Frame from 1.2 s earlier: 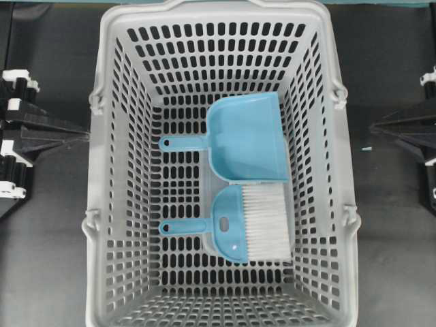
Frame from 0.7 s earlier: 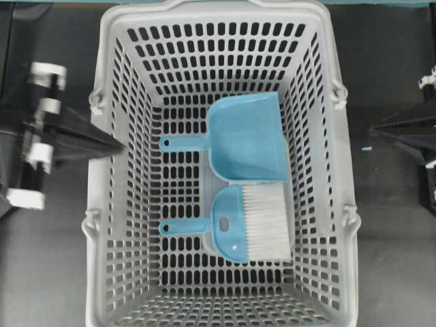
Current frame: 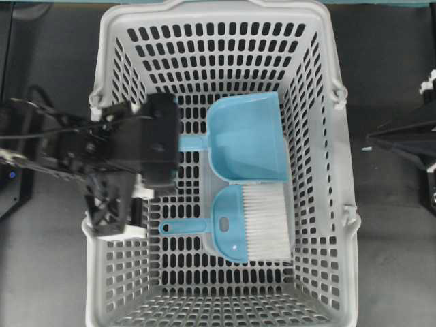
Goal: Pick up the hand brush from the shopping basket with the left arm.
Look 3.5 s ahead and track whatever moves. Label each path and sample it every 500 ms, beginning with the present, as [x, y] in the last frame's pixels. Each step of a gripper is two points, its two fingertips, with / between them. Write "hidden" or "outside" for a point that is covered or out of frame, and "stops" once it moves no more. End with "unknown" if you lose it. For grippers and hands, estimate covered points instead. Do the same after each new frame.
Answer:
blue hand brush: [235, 224] [235, 224] [235, 224] [235, 224] [234, 227] [233, 229] [234, 221] [230, 207]
robot's left gripper: [175, 188]/[175, 193] [185, 187]/[185, 226] [190, 199]/[189, 250] [195, 206]/[193, 253] [194, 210]/[193, 250] [193, 224]/[193, 240] [191, 217]/[190, 234] [174, 201]/[173, 222]
robot's right gripper: [383, 141]/[381, 128] [384, 164]/[380, 108] [387, 163]/[382, 106] [387, 163]/[382, 106] [387, 163]/[382, 106] [387, 163]/[383, 106] [387, 163]/[383, 106] [391, 162]/[386, 105]

